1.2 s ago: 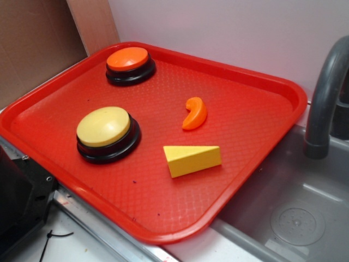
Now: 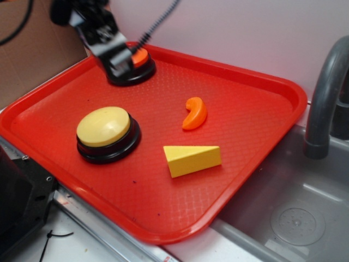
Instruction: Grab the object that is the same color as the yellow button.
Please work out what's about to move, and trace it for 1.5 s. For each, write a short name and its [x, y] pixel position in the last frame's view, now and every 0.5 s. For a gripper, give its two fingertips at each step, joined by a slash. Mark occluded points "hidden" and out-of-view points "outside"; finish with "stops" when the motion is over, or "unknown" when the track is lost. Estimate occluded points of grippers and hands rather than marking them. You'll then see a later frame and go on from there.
robot's right gripper: [105, 51]/[126, 72] [174, 112]/[195, 139] [183, 149]/[201, 181] [186, 163]/[196, 182]

